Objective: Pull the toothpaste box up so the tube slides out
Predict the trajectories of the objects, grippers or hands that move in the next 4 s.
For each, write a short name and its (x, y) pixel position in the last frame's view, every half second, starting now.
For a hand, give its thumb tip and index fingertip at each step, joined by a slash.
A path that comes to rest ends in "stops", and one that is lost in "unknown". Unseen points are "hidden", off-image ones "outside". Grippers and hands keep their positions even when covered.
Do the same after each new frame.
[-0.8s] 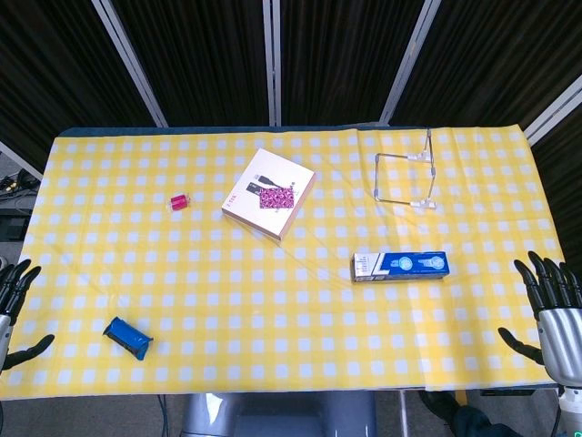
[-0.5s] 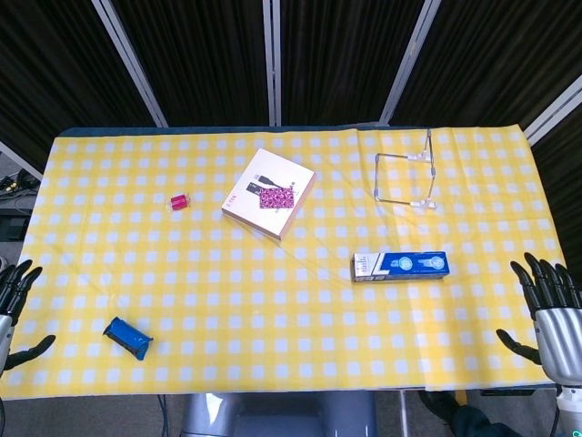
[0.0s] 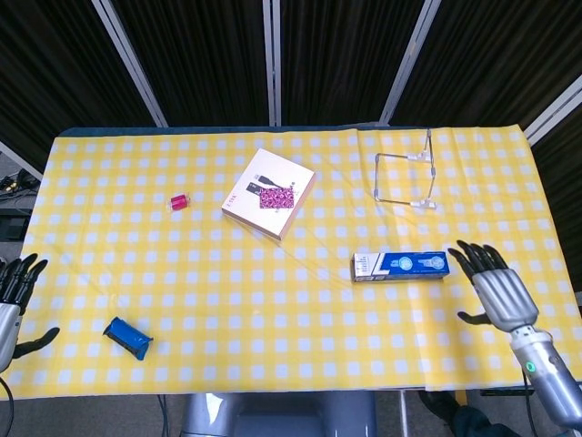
blue toothpaste box: (400, 267) (400, 267) (399, 265) (396, 257) (397, 233) (392, 195) (399, 186) (402, 202) (389, 253)
toothpaste tube: hidden hidden hidden hidden hidden hidden (341, 231) (350, 277) (348, 280)
right robot hand: (457, 313)/(448, 249) (428, 296)/(418, 250) (403, 281)/(393, 249) (400, 271)/(387, 242) (405, 250)/(380, 219) (401, 216)/(384, 190) (405, 206)/(384, 188) (407, 221)/(389, 199) (397, 266)/(372, 239)

